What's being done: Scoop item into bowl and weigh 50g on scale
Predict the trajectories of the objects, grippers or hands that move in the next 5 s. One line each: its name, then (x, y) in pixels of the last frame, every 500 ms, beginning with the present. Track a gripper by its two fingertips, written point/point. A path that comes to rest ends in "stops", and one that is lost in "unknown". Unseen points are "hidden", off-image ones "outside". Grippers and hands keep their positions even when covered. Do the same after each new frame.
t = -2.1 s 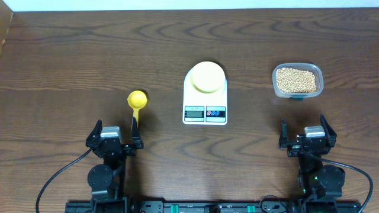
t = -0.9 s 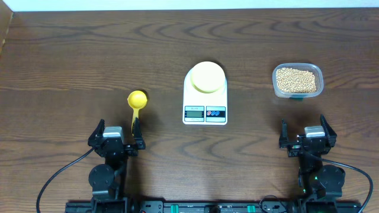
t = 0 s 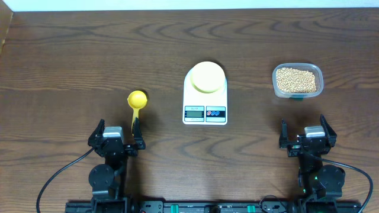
robot's left gripper: (105, 121)/(137, 120) (120, 119)/(148, 121) (116, 109)/(146, 117) (115, 108)/(145, 104) (111, 111)/(138, 102) (124, 117)/(148, 113) (126, 120)/(147, 115) (131, 120)/(147, 117) (133, 119)/(146, 116) (137, 119)/(143, 117) (140, 117)/(144, 116)

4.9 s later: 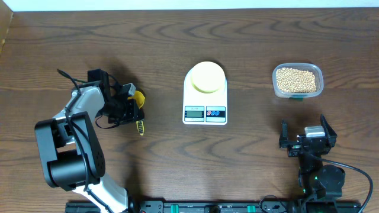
yellow measuring scoop: (137, 108) (139, 107) (139, 106) (143, 99) (148, 93) (154, 91) (161, 90) (171, 83) (184, 68) (197, 53) (222, 63)
robot's left gripper: (138, 118)/(142, 117) (145, 115)/(145, 115) (144, 115)/(145, 115) (143, 100)/(143, 100) (144, 104)/(145, 104) (152, 113)/(152, 113) (157, 108)/(158, 108) (151, 84)/(152, 84) (162, 69)/(163, 68) (195, 65)/(195, 64) (218, 72)/(218, 71)
robot's right gripper: (284, 120)/(319, 116) (284, 120)/(319, 116) (284, 120)/(319, 116) (284, 120)/(319, 116) (284, 120)/(319, 116) (266, 126)/(297, 114) (270, 127)/(300, 108) (260, 105)/(281, 92) (250, 97)/(254, 98) (226, 101)/(226, 104) (220, 93)/(220, 96)

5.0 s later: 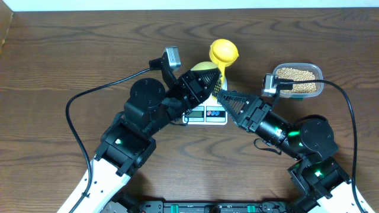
yellow measuring scoop: (222, 63) (225, 65) (227, 66) (228, 67) (222, 77) (213, 91) (210, 96) (207, 94) (204, 89) stops
robot's left gripper: (218, 72)/(218, 71) (220, 73)/(221, 73) (223, 75)/(223, 75) (223, 75)/(224, 75) (194, 80)/(211, 72) (183, 80)/(202, 76) (191, 83)/(205, 83) (198, 82)/(199, 82) (198, 81)/(198, 81) (192, 87)/(192, 86) (193, 88)/(194, 87)
robot's right gripper: (220, 93)/(220, 96) (220, 92)/(220, 94) (220, 93)/(219, 94) (218, 95)/(218, 95) (217, 110)/(217, 110) (216, 124)/(216, 124) (215, 125)/(215, 125) (213, 125)/(216, 123) (215, 107)/(223, 104) (225, 99)/(232, 97) (223, 103)/(228, 101)

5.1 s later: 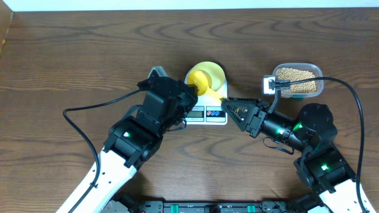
yellow measuring scoop: (204, 87) (205, 88) (205, 88) (231, 81) (274, 71) (282, 73) stops
robot's left gripper: (194, 88)/(195, 88) (195, 89)/(196, 88) (195, 89)/(196, 88) (188, 97)/(206, 80) (172, 106)/(199, 100) (179, 115)/(205, 113) (184, 113)/(209, 111) stops
robot's right gripper: (223, 103)/(228, 101) (224, 103)/(227, 102) (226, 102)/(226, 102) (235, 93)/(235, 93) (290, 81)/(290, 81) (292, 89)/(292, 89) stops

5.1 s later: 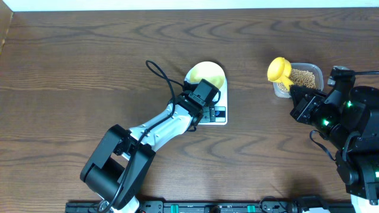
yellow measuring scoop: (282, 75) (282, 75) (282, 75) (282, 75) (282, 75) (282, 76) (282, 76) (283, 78) (287, 83) (291, 87) (293, 75)
robot's left gripper: (184, 114)/(208, 112) (184, 114)/(208, 113) (184, 114)/(209, 112) (185, 115)/(209, 113) (185, 115)/(209, 114) (185, 116)/(209, 115) (185, 116)/(210, 115) (191, 114)/(217, 113) (118, 114)/(144, 99) (101, 131)/(124, 112) (101, 131)/(124, 112)
robot's right gripper: (293, 88)/(293, 88) (293, 89)/(293, 89) (293, 89)/(293, 89) (293, 89)/(293, 89) (292, 89)/(292, 89) (292, 89)/(292, 89) (292, 89)/(292, 89) (292, 90)/(292, 90) (301, 89)/(301, 89) (299, 97)/(299, 97) (301, 77)/(301, 77)

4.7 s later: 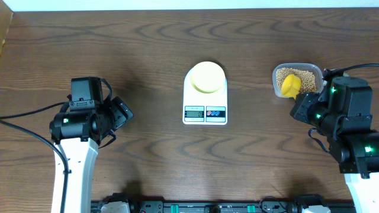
yellow measuring scoop: (293, 89) (293, 66) (298, 67) (326, 80) (315, 79) (306, 78) (302, 78) stops
robot's left gripper: (101, 131)/(124, 112) (101, 131)/(124, 112) (101, 131)/(124, 112) (101, 131)/(124, 112) (101, 131)/(124, 112) (101, 131)/(124, 112) (101, 128)/(124, 109) (122, 129)/(147, 119) (127, 119)/(155, 118) (145, 121)/(172, 131) (151, 112)/(178, 122)
robot's right gripper: (299, 97)/(299, 97) (299, 76)/(299, 76) (304, 77)/(304, 77) (328, 88)/(328, 88) (317, 82)/(317, 82) (307, 84)/(307, 84) (304, 83)/(304, 83) stops

